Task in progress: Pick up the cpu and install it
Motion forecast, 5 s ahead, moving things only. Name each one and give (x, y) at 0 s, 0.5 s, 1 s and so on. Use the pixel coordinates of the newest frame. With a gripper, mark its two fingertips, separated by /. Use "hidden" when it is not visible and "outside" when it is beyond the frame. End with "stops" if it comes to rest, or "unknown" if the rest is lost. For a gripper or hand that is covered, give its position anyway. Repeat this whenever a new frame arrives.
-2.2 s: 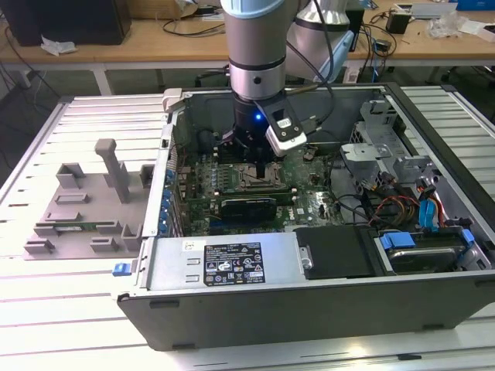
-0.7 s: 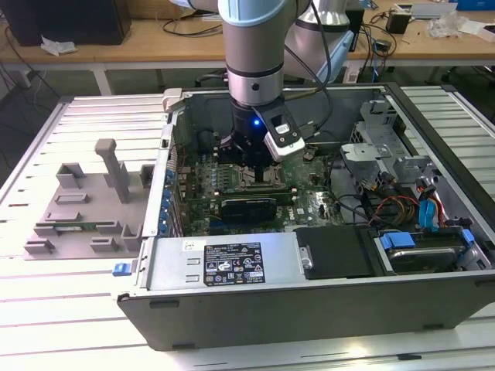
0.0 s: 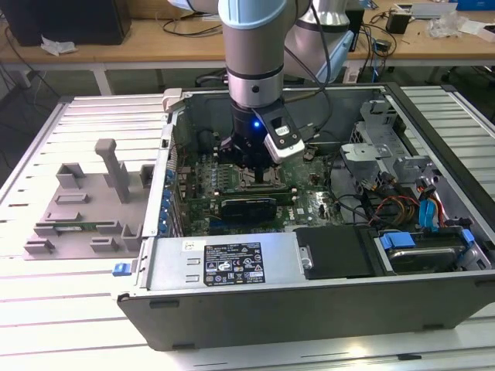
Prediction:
gripper: (260, 181)/(259, 181) (259, 182)/(259, 182) (255, 184)/(255, 184) (253, 186)/(253, 186) (252, 186)/(252, 186) (249, 184)/(249, 184) (247, 187)/(246, 187) (239, 187)/(238, 187) (238, 186)/(238, 186) (239, 187)/(239, 187) (243, 187)/(243, 187)

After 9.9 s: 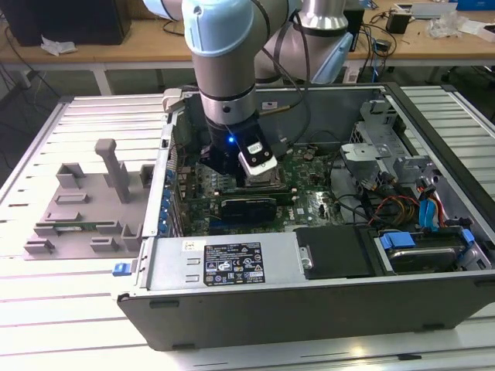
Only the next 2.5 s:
gripper: (242, 184)/(242, 184) (243, 180)/(243, 180) (251, 179)/(251, 179) (257, 175)/(256, 175) (260, 172)/(260, 172) (260, 169)/(260, 170)

